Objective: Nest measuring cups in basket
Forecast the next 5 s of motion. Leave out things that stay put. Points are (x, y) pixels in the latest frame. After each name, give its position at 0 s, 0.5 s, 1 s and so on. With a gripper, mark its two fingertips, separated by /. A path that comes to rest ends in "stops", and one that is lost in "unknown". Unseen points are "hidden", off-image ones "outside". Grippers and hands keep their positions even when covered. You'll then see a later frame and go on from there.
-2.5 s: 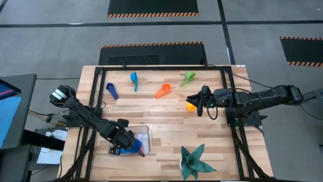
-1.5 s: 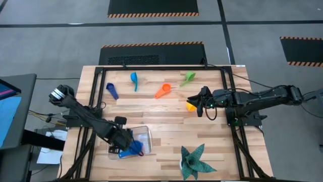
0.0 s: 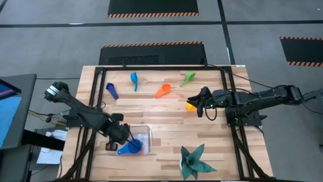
yellow measuring cup: (194, 106) (194, 106) (194, 106) (194, 106) (194, 106) hidden (195, 109) (193, 107) (188, 109) (183, 113) (178, 116)
robot's left gripper: (120, 135)/(120, 135) (119, 117)/(119, 117) (120, 117)/(120, 117) (120, 118)/(120, 118) (121, 118)/(121, 118) (123, 118)/(123, 118) stops
robot's right gripper: (186, 101)/(187, 98) (189, 95)/(190, 93) (197, 100)/(199, 96) (197, 106)/(199, 98) (195, 108)/(197, 100) (193, 107)/(193, 100) (190, 107)/(190, 102) (180, 100)/(180, 100) (194, 97)/(194, 97) (194, 109)/(194, 109) (181, 116)/(181, 116)

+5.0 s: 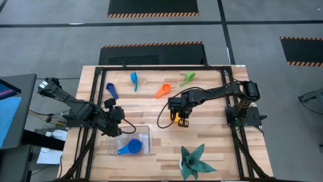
yellow measuring cup: (178, 116) (178, 117) (177, 119) (173, 120) (170, 119) (171, 118) (172, 118) (172, 119) (172, 119) (172, 119) hidden
robot's left gripper: (125, 117)/(125, 117) (125, 117)/(125, 117) (125, 116)/(125, 116) (125, 117)/(125, 117) (126, 116)/(126, 116) (132, 115)/(132, 115) (157, 114)/(157, 114) (170, 118)/(169, 122) (173, 121)/(170, 126) (172, 121)/(169, 125) (171, 120)/(170, 120)
robot's right gripper: (181, 116)/(181, 116) (187, 118)/(187, 118) (182, 120)/(182, 120) (182, 124)/(182, 124) (176, 120)/(176, 120) (185, 115)/(185, 113) (195, 109)/(196, 107) (196, 112)/(198, 110) (197, 111)/(199, 110) (201, 106)/(203, 104) (203, 103)/(205, 102)

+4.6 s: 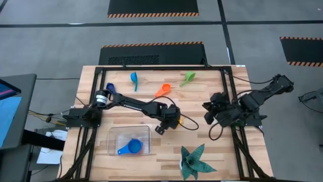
yellow measuring cup: (172, 119) hidden (133, 117) (122, 128) (125, 141) (127, 143) (127, 145) (130, 146) stops
robot's left gripper: (173, 121)/(171, 125) (170, 117)/(170, 117) (147, 122)/(147, 122) (126, 133)/(126, 133) (135, 143)/(135, 143) (135, 148)/(135, 148) (134, 151)/(134, 151) (135, 150)/(135, 153) (137, 147)/(137, 150) (138, 135)/(138, 138) (137, 114)/(137, 117)
robot's right gripper: (202, 105)/(204, 103) (203, 104)/(204, 102) (202, 106)/(203, 104) (200, 107)/(202, 105) (200, 107)/(201, 106) (200, 107)/(201, 106) (200, 107)/(201, 106) (200, 109)/(202, 107) (200, 109)/(201, 108) (188, 97)/(190, 95) (193, 75)/(195, 73)

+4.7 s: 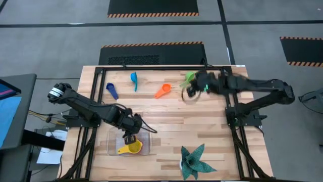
green measuring cup: (189, 78) (189, 78) (189, 78) (189, 78) (189, 78) (189, 78) (189, 78) (189, 78) (187, 81) (184, 86) (183, 87)
robot's left gripper: (135, 128)/(135, 131) (139, 109)/(139, 112) (149, 106)/(150, 109) (150, 109)/(151, 112) (150, 109)/(151, 111) (151, 108)/(152, 110) (151, 109)/(152, 111) (152, 108)/(153, 111) (153, 109)/(154, 111) stops
robot's right gripper: (189, 82)/(191, 80) (198, 70)/(200, 69) (201, 72)/(202, 71) (198, 73)/(198, 70) (201, 60)/(202, 58) (197, 59)/(197, 56) (196, 62)/(196, 60) (193, 69)/(193, 68) (192, 70)/(191, 69) (200, 73)/(200, 72) (193, 76)/(193, 76)

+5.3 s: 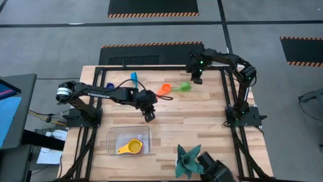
green measuring cup: (183, 87) (183, 96) (184, 100) (184, 100) (184, 100) (184, 100) (184, 100) (186, 99) (193, 96) (202, 98) (202, 99)
robot's left gripper: (154, 108)/(155, 111) (154, 109)/(155, 111) (155, 108)/(156, 111) (163, 99)/(163, 102) (176, 90)/(175, 92) (185, 92)/(183, 94) (183, 96)/(181, 98) (184, 98)/(181, 100) (186, 91)/(183, 93) (192, 95)/(189, 97) (199, 99)/(196, 102)
robot's right gripper: (191, 80)/(190, 80) (198, 84)/(198, 84) (209, 54)/(209, 54) (212, 34)/(212, 34) (216, 53)/(216, 53) (216, 65)/(216, 64) (218, 66)/(219, 65) (224, 67)/(224, 66) (228, 68)/(229, 67) stops

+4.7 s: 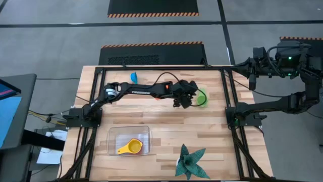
robot's left gripper: (196, 95)/(193, 98) (200, 101)/(198, 104) (199, 104)/(196, 106) (199, 102)/(197, 105) (199, 104)/(197, 106) (200, 103)/(197, 105) (198, 104)/(195, 106) (198, 104)/(197, 105) (189, 98)/(189, 98) (164, 104)/(164, 104) (155, 130)/(155, 130)

